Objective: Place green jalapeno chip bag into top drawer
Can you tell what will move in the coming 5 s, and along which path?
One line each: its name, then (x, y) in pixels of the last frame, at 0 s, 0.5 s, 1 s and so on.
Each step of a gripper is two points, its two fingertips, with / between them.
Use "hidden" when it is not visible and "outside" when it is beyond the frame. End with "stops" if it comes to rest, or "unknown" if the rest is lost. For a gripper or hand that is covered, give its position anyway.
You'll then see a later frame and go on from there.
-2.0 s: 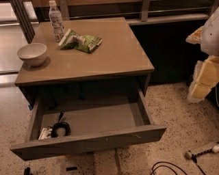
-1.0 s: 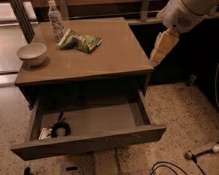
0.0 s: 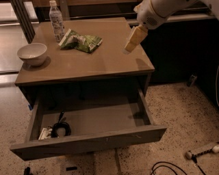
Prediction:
robot gripper with yellow fingers: (125, 52)/(134, 10) (106, 41)/(116, 2) (95, 37)/(107, 1) (87, 38)/(100, 2) (81, 35)/(90, 10) (80, 36)/(86, 20) (78, 43)/(86, 26) (77, 47)/(85, 29) (77, 46)/(84, 33) (78, 41)/(81, 36) (79, 41)/(81, 37)

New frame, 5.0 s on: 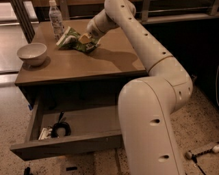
green jalapeno chip bag: (78, 41) (82, 44) (86, 48) (85, 56) (85, 59) (89, 68) (95, 81) (98, 85) (99, 91) (104, 101) (105, 108)
robot gripper with yellow fingers: (79, 41)/(81, 37) (84, 41)/(86, 37) (90, 41)/(91, 37) (88, 49)/(89, 45) (89, 51)/(90, 48) (92, 58)/(93, 55) (99, 70)/(100, 66) (101, 75)/(102, 71) (102, 82)/(103, 78) (106, 93)/(106, 89) (107, 101)/(108, 98)

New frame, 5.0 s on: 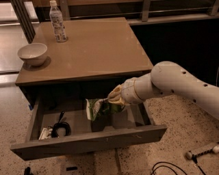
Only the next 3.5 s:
green jalapeno chip bag: (105, 108) (105, 110) (103, 112) (101, 114) (100, 114) (101, 115) (103, 116) (103, 116)
robot gripper with yellow fingers: (107, 101)/(108, 98) (108, 103)/(108, 99) (107, 105)/(107, 102) (105, 107)/(105, 104) (105, 107)/(105, 104) (107, 112)/(105, 99) (112, 126)/(107, 84) (113, 126)/(108, 84)

